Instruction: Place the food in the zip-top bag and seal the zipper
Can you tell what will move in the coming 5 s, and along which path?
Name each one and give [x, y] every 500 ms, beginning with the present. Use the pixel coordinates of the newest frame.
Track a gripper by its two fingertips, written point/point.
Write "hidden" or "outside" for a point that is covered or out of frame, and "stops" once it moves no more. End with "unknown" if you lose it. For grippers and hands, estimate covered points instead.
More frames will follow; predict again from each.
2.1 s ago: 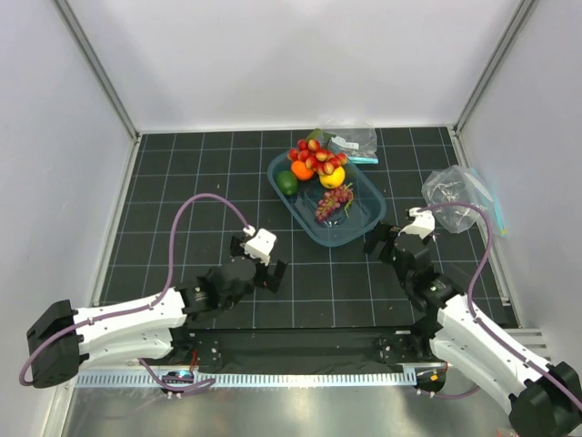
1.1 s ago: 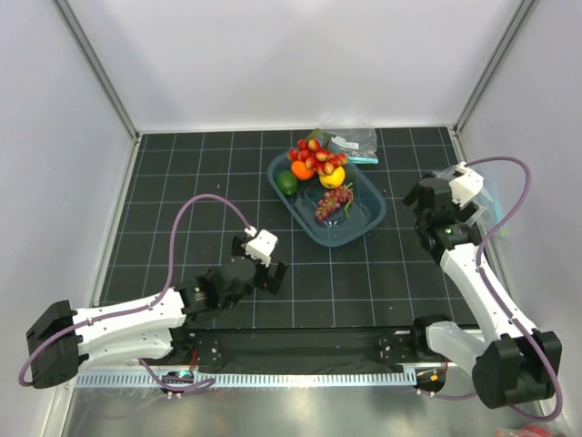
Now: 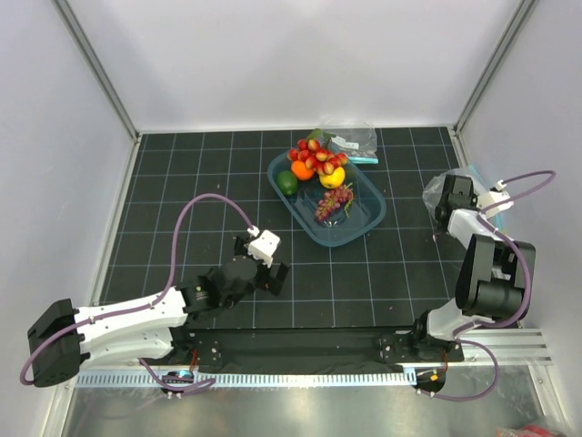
clear zip-top bag with blue zipper: [461, 198] [457, 175] [350, 176] [308, 212] [290, 235] [292, 234] [293, 234] [289, 246] [283, 262] [279, 273] [279, 273]
robot's left gripper: [259, 250]/[287, 268] [260, 250]/[287, 269] [227, 237]/[261, 244] [202, 240]/[237, 239] [217, 241]/[252, 244] [226, 241]/[260, 247] [238, 244]/[270, 253] [239, 244]/[271, 254] [233, 241]/[266, 249] [242, 251]/[273, 259] [241, 266]/[273, 268]
robot's right gripper: [464, 221]/[466, 226] [454, 196]/[454, 196] [370, 198]/[370, 198] [310, 257]/[330, 243] [324, 225]/[353, 218] [318, 194]/[340, 193] [299, 200]/[313, 199] [297, 219]/[303, 217] [300, 226]/[304, 225] [299, 227]/[311, 226] [304, 238]/[317, 236]

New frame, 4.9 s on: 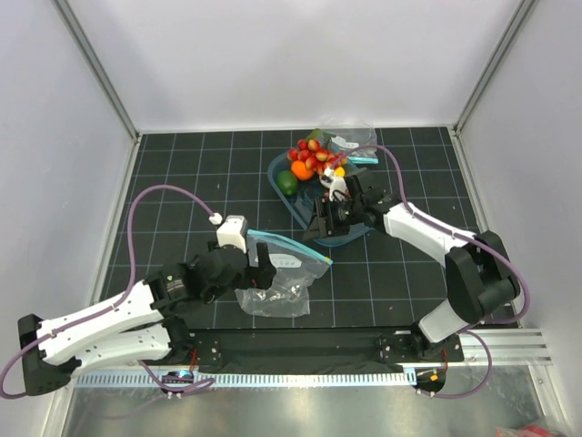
clear zip-top bag with blue zipper: [279, 273] [276, 273] [260, 261] [287, 258] [318, 252] [308, 249] [309, 249] [309, 249] [311, 242] [308, 228] [295, 227]
robot's left gripper: [243, 266]/[275, 269] [247, 274]/[248, 274] [248, 266]/[248, 266] [263, 266]/[263, 266] [297, 255]/[297, 255] [282, 230]/[282, 230] [282, 231]/[282, 231] [281, 232]/[281, 232] [273, 232]/[275, 233] [238, 209]/[261, 212] [265, 241]/[287, 248]
robot's right gripper: [304, 238]/[317, 237] [306, 236]/[319, 234] [304, 237]/[319, 234] [309, 231]/[327, 223] [353, 201]/[380, 202] [346, 219]/[366, 221] [339, 237]/[351, 238] [337, 239]/[341, 240] [327, 230]/[327, 230] [324, 221]/[325, 221] [301, 216]/[301, 216]

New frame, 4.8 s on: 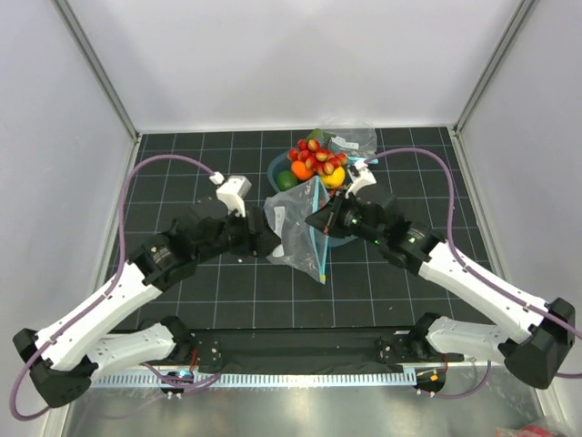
clear zip-top bag with blue zipper: [298, 228] [287, 225] [285, 226] [278, 225] [280, 226] [278, 230] [267, 231] [253, 238] [250, 241] [260, 233] [250, 232]
robot's left gripper: [258, 234]/[280, 238] [273, 241]/[295, 248] [276, 232]/[288, 236] [278, 229]/[278, 229] [279, 229]/[279, 229] [266, 227]/[277, 229] [262, 226]/[263, 226] [240, 217]/[240, 217] [262, 230]/[262, 230] [272, 222]/[272, 222] [267, 221]/[267, 221]
robot's right gripper: [308, 219]/[308, 219] [290, 210]/[291, 210] [287, 212]/[287, 212] [288, 212]/[303, 214] [294, 219]/[306, 220] [296, 224]/[296, 224] [293, 224]/[294, 224] [275, 224]/[275, 224] [276, 234]/[279, 234] [289, 229]/[289, 229] [272, 226]/[277, 225]

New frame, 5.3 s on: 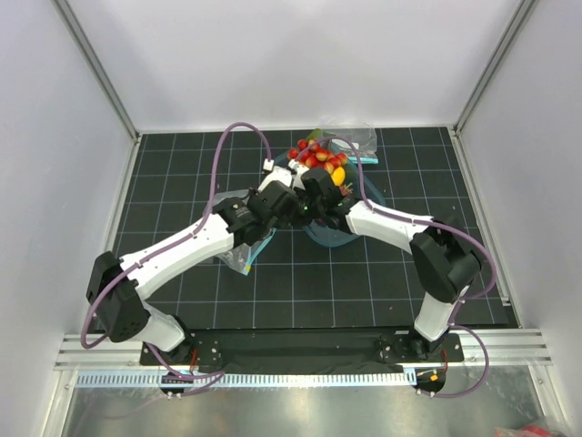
clear zip-top bag with blue zipper: [242, 230] [234, 230] [235, 231] [238, 232] [238, 232] [238, 233] [238, 234] [242, 233] [248, 232] [258, 232] [264, 233]
red lychee bunch with leaves: [316, 155] [316, 155] [316, 155] [316, 155] [315, 156] [311, 159] [308, 163] [315, 165] [321, 183] [318, 206] [316, 214]
robot's left gripper: [257, 218]/[257, 218] [252, 217]/[252, 217] [251, 214]/[251, 214] [254, 215]/[254, 215] [256, 216]/[257, 216] [256, 218]/[256, 218] [256, 218]/[256, 218] [254, 217]/[255, 218] [261, 218]/[261, 218] [276, 216]/[276, 216] [287, 215]/[287, 215]
robot's right gripper: [269, 225]/[283, 222] [286, 215]/[311, 209] [314, 159]/[343, 160] [328, 145]/[351, 153] [322, 135]/[340, 143] [327, 136]/[330, 138] [320, 141]/[320, 141] [324, 136]/[325, 137] [325, 152]/[325, 152] [326, 178]/[327, 178] [323, 181]/[324, 181]

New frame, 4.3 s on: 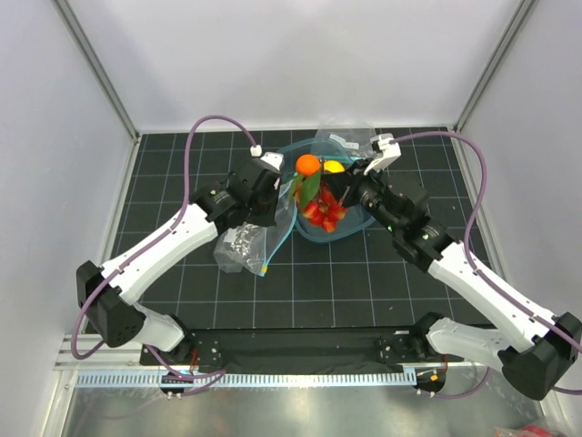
clear zip-top bag with blue zipper: [256, 232] [262, 233] [268, 234] [263, 234] [256, 237] [257, 238] [270, 238] [280, 238] [277, 242] [277, 237] [273, 235]
red lychee bunch with leaves: [319, 203] [317, 211] [315, 219] [304, 239] [298, 246] [300, 248] [312, 242] [322, 236] [327, 235] [328, 226] [329, 235]
robot's left gripper: [272, 217]/[272, 217] [284, 214]/[284, 214] [288, 216]/[288, 216] [286, 212]/[287, 212] [289, 216]/[290, 216] [297, 224]/[297, 224] [317, 229]/[317, 229] [314, 216]/[314, 216] [301, 220]/[301, 220] [299, 219]/[299, 219] [296, 219]/[296, 219]
robot's right gripper: [324, 175]/[325, 175] [329, 181]/[330, 181] [308, 192]/[309, 192] [295, 214]/[295, 214] [285, 227]/[286, 227] [289, 223]/[289, 223] [305, 221]/[305, 221] [303, 211]/[303, 211] [299, 222]/[307, 221] [301, 214]/[325, 208] [324, 211]/[325, 211]

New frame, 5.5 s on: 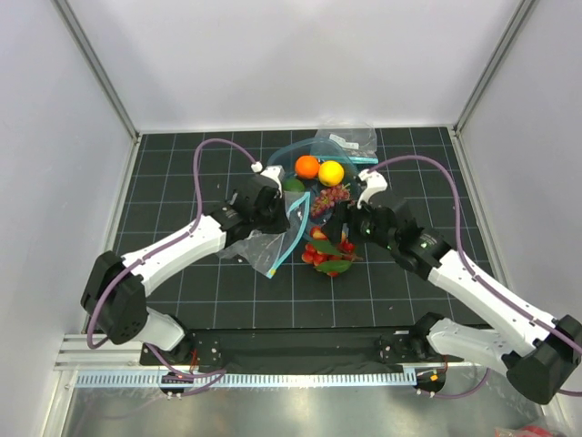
clear zip-top bag with blue zipper: [266, 233] [259, 236] [259, 236] [270, 223] [270, 234] [268, 239] [274, 235] [274, 236] [272, 234] [266, 238] [290, 231]
red lychee bunch with leaves: [328, 252] [326, 249] [325, 248] [323, 239] [324, 206] [309, 213] [309, 230] [310, 239] [302, 228] [281, 241] [294, 216]
robot's left gripper: [288, 224]/[288, 224] [278, 224]/[278, 224] [275, 226]/[275, 226] [277, 211]/[278, 211] [291, 221]/[291, 221] [289, 222]/[289, 222] [289, 218]/[289, 218] [287, 216]/[287, 216] [293, 220]/[293, 220] [295, 221]/[295, 221] [298, 229]/[298, 229]
robot's right gripper: [323, 229]/[347, 224] [340, 258]/[368, 261] [341, 256]/[342, 256] [335, 245]/[336, 245] [350, 217]/[351, 216] [326, 229]/[327, 228] [326, 242]/[327, 242] [329, 249]/[331, 248] [304, 230]/[305, 230] [288, 236]/[289, 236] [304, 220]/[306, 220]

